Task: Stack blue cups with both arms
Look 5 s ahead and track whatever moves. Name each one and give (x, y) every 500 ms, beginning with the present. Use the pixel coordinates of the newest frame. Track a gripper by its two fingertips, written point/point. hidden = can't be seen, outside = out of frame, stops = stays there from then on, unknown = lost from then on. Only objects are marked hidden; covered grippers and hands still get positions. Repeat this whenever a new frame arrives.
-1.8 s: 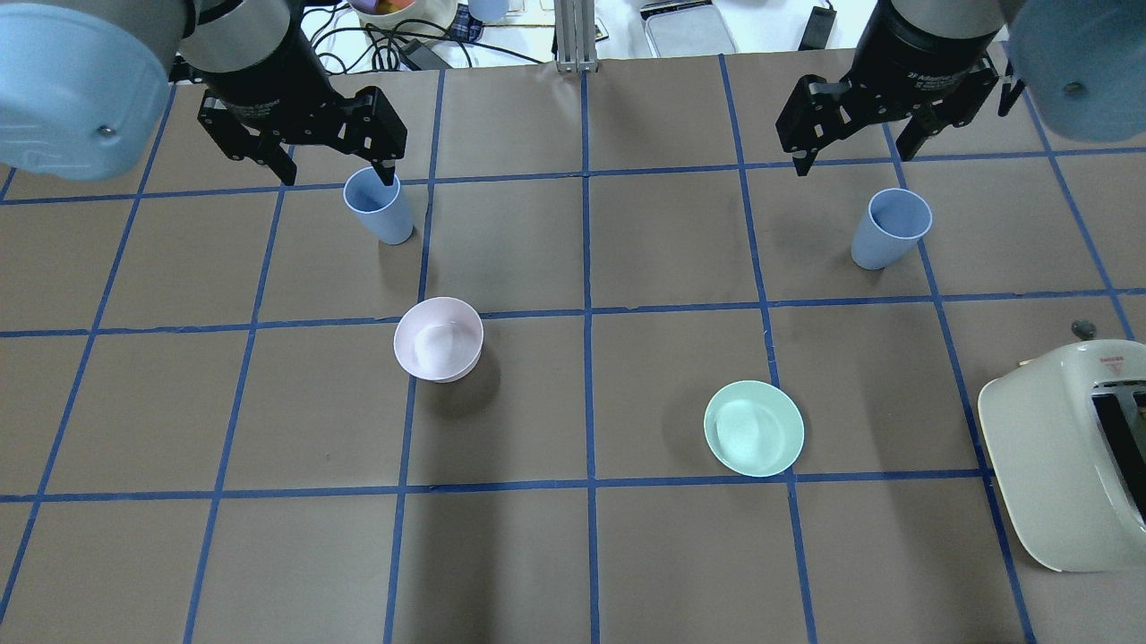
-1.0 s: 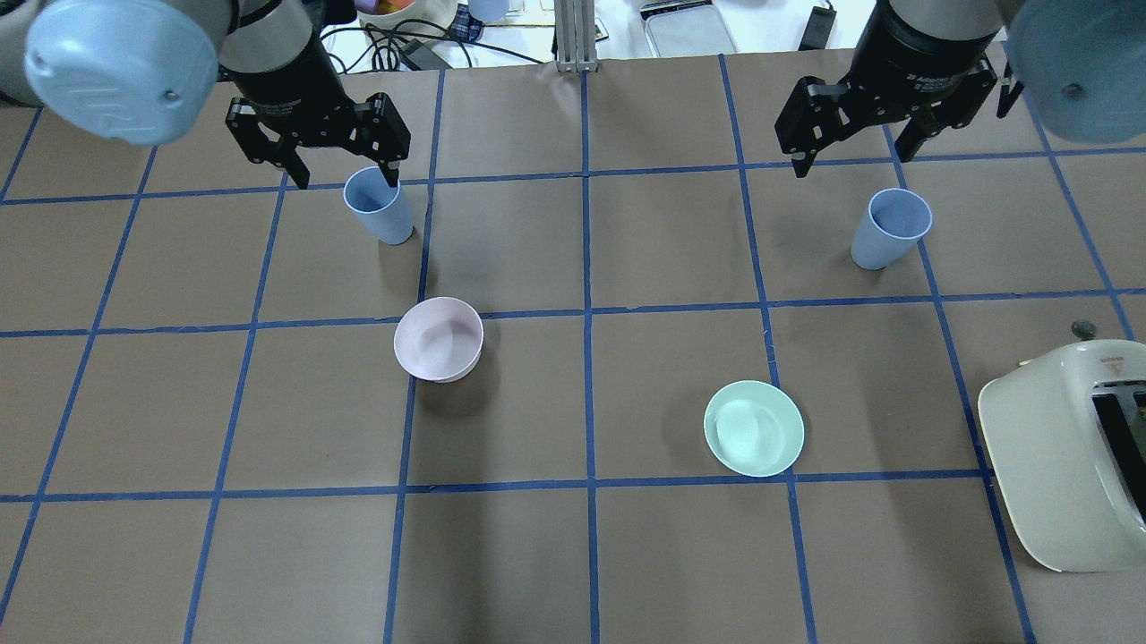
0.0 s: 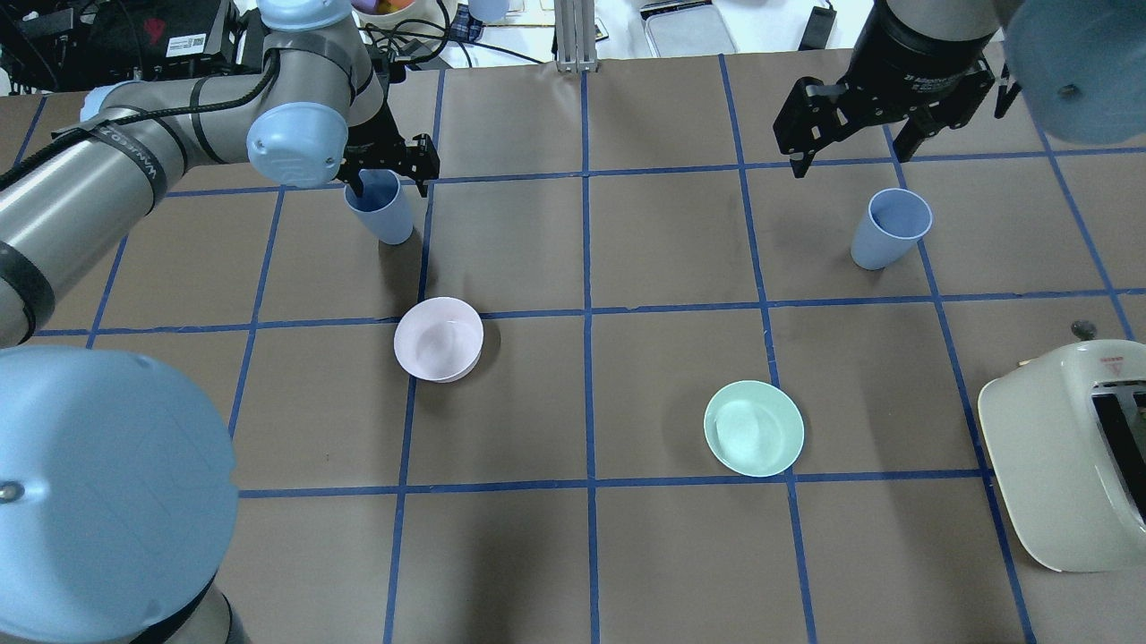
blue cup: (380, 204) (380, 204) (440, 214) (510, 225) (577, 238) (584, 293) (591, 347) (593, 360) stops
robot's left gripper: (361, 190)/(422, 189) (381, 192)/(412, 192) (437, 176)/(440, 176) (544, 160)/(547, 160) (599, 224)/(603, 224) (589, 311)/(593, 311) (612, 332)/(615, 331) (599, 341)/(619, 336) (560, 298)/(626, 280) (437, 212)/(523, 202) (341, 200)/(436, 197)
robot's right gripper: (799, 169)/(893, 156) (800, 174)/(893, 161) (812, 179)/(902, 170) (881, 146)/(968, 140) (926, 166)/(1002, 163) (907, 183)/(976, 182) (897, 196)/(963, 195) (897, 196)/(963, 195) (902, 206)/(966, 206) (898, 221)/(956, 222) (911, 219)/(927, 220)

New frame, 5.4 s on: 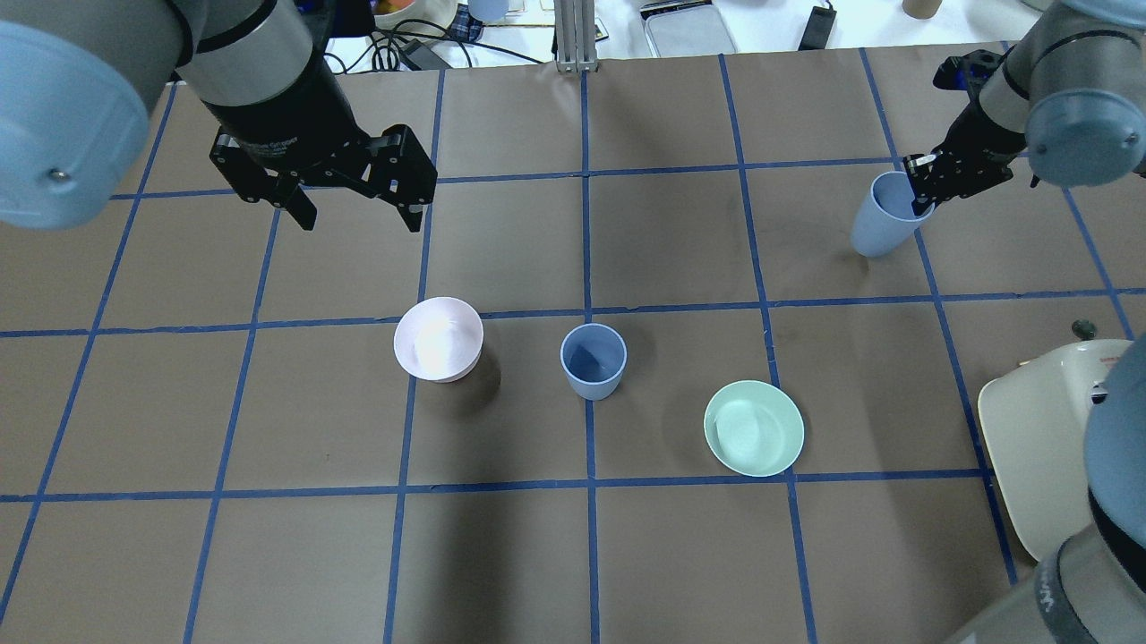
blue cup: (890, 213) (785, 206) (681, 199) (632, 233) (603, 282) (596, 314) (591, 335) stops
robot's right gripper: (917, 209)/(920, 209) (863, 158)/(866, 158) (715, 177)/(718, 178) (651, 257)/(655, 257) (636, 281)/(640, 281) (627, 315)/(630, 316) (623, 331)/(627, 332) (621, 327)/(625, 328) (624, 340)/(627, 341) (621, 329)/(630, 330) (625, 290)/(674, 293)

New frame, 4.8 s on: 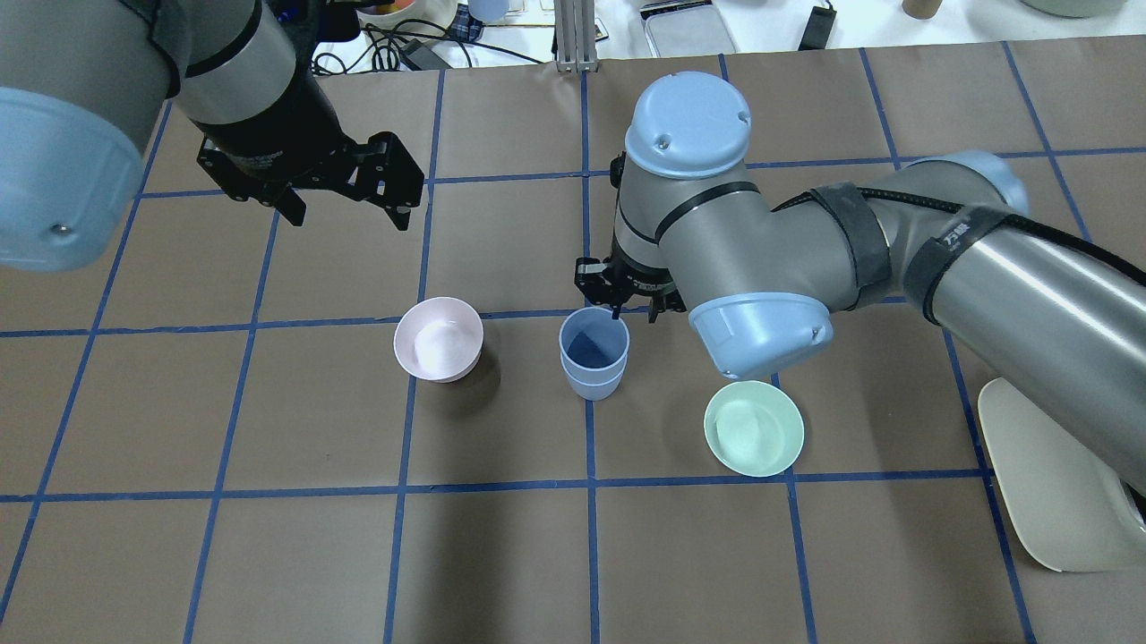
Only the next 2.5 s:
robot's right gripper: (620, 312)/(648, 315) (668, 238)/(745, 235) (766, 181)/(853, 165) (809, 146)/(900, 122) stops

